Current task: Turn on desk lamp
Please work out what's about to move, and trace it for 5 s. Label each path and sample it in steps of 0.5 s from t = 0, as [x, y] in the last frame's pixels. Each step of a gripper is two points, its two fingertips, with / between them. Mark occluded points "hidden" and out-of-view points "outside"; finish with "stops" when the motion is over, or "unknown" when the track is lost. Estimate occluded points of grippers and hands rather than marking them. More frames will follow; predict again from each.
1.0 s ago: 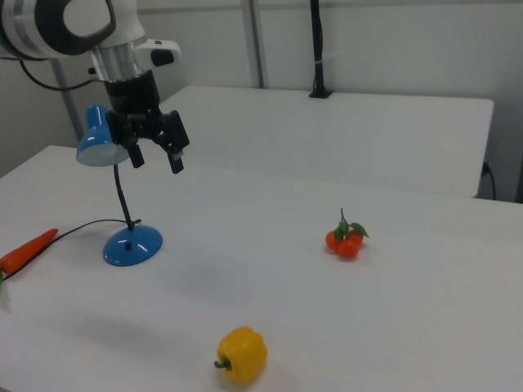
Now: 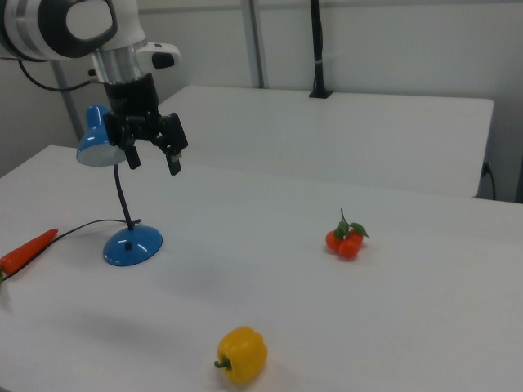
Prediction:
gripper: [176, 174]/[140, 169] [169, 179]/[150, 176] [161, 181]/[160, 181] [148, 193]/[147, 193] [129, 221]/[129, 221] [126, 241]/[126, 241] [132, 246]/[132, 246] [133, 244]/[133, 244] stops

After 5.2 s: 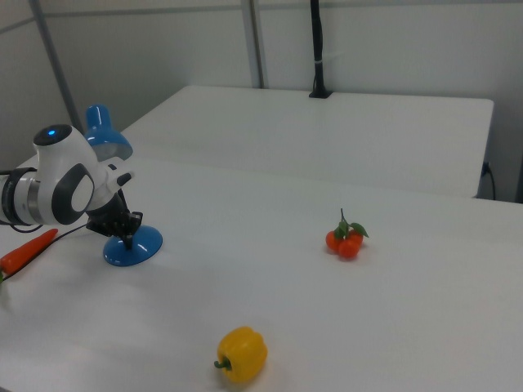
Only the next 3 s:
gripper: [133, 242]/[132, 242] [133, 242]/[132, 242] [133, 240]/[133, 240] [130, 242]/[129, 242] [130, 232]/[130, 232] [147, 188]/[147, 188] [164, 177]/[153, 175]

